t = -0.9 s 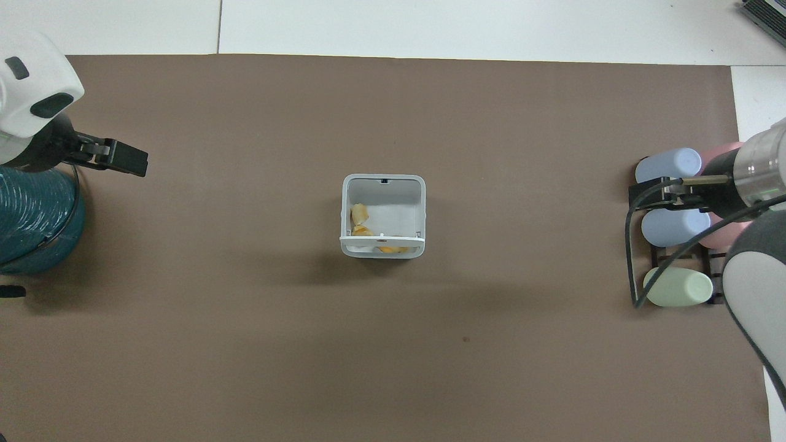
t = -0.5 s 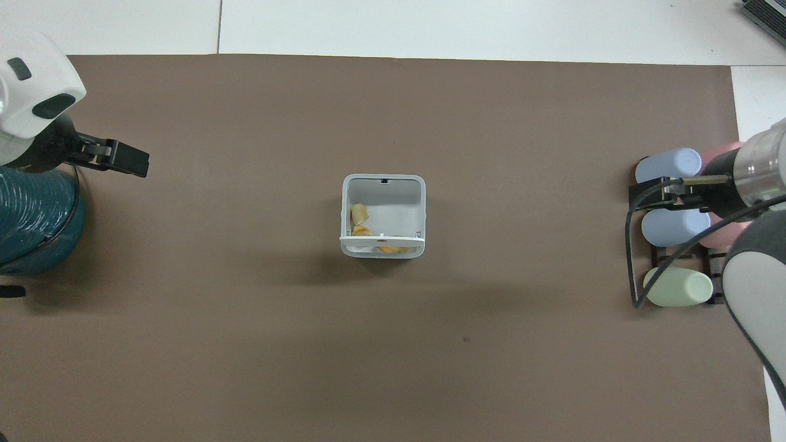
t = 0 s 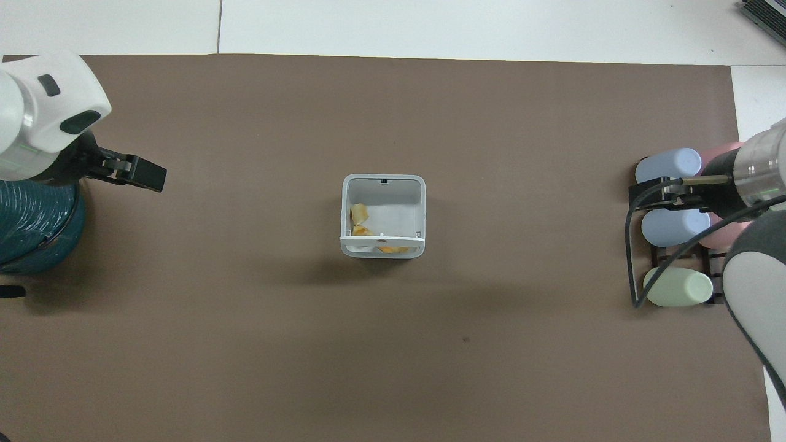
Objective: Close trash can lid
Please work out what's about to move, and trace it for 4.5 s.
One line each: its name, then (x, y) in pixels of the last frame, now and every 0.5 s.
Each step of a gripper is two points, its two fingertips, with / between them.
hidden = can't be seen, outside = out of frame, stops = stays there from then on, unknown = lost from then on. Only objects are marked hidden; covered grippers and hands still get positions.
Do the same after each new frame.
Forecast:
white trash can lid: (382, 241) (382, 241) (382, 241) (383, 238) (383, 223) (383, 217) stops
robot's left gripper: (157, 182)/(92, 169) (256, 248)/(218, 242) (355, 289)/(338, 288) (399, 256)/(383, 256) (388, 201)/(381, 201) (385, 184)/(380, 185) (391, 183)/(386, 183) (391, 183)/(386, 184) (341, 154)/(330, 156) (227, 150)/(213, 148)

